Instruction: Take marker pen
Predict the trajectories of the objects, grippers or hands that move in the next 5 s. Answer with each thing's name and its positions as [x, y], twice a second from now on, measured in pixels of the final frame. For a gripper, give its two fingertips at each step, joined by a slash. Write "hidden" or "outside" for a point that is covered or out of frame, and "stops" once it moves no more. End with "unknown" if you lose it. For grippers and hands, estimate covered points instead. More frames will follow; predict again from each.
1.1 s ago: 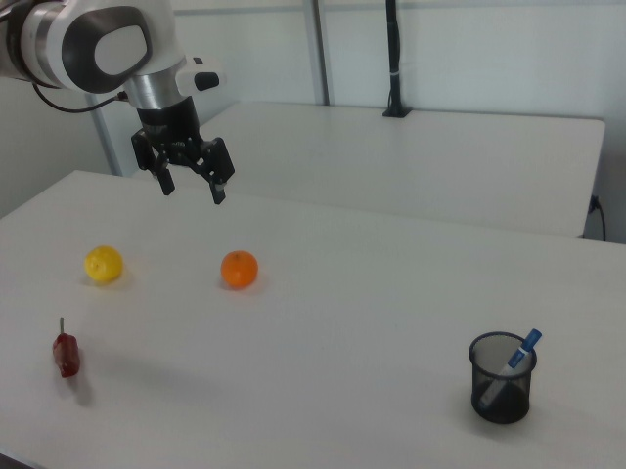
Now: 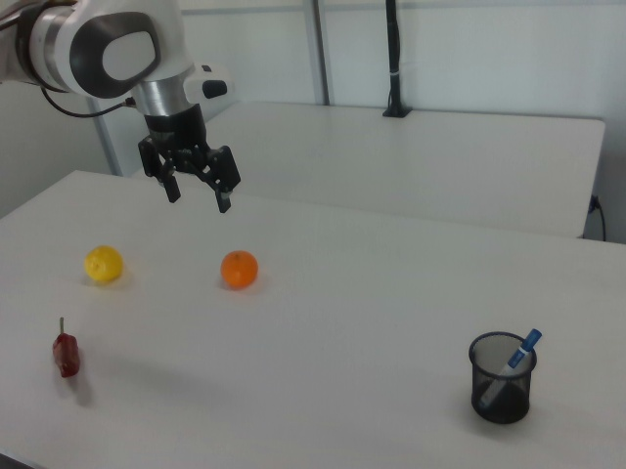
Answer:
blue and white marker pen: [511, 368] [511, 368] [511, 368] [511, 368] [511, 368] [511, 368] [510, 368] [510, 368] [516, 348] [523, 324] [514, 288]
black mesh pen holder: [502, 377] [502, 377] [502, 377] [502, 377] [502, 377] [502, 377] [502, 377] [502, 376] [505, 380] [509, 384] [513, 388]
gripper: [226, 210]/[180, 201] [282, 207]/[237, 195] [365, 217]/[325, 201] [455, 257]/[416, 235] [509, 291]/[472, 264] [539, 316]/[501, 290] [545, 333]/[512, 311] [553, 351]/[526, 333] [550, 342]/[542, 337] [554, 327]/[546, 322] [561, 243]/[552, 238]

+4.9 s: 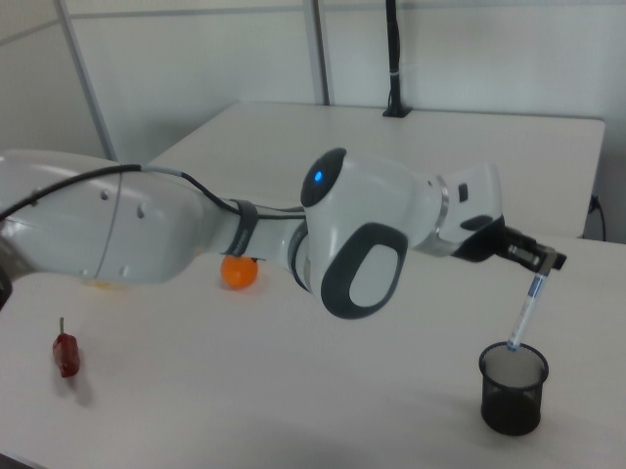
blue and white marker pen: [529, 305] [463, 233] [398, 208] [335, 237] [271, 266] [240, 288] [240, 304] [239, 319] stops
gripper: [562, 263]/[553, 258] [513, 178]/[505, 173] [407, 151]/[400, 147] [294, 179]/[287, 176] [274, 234]/[268, 231] [264, 271]/[258, 269] [264, 289]/[257, 287] [268, 294]/[250, 288] [275, 292]/[239, 282] [273, 267]/[236, 258] [243, 220]/[205, 208]

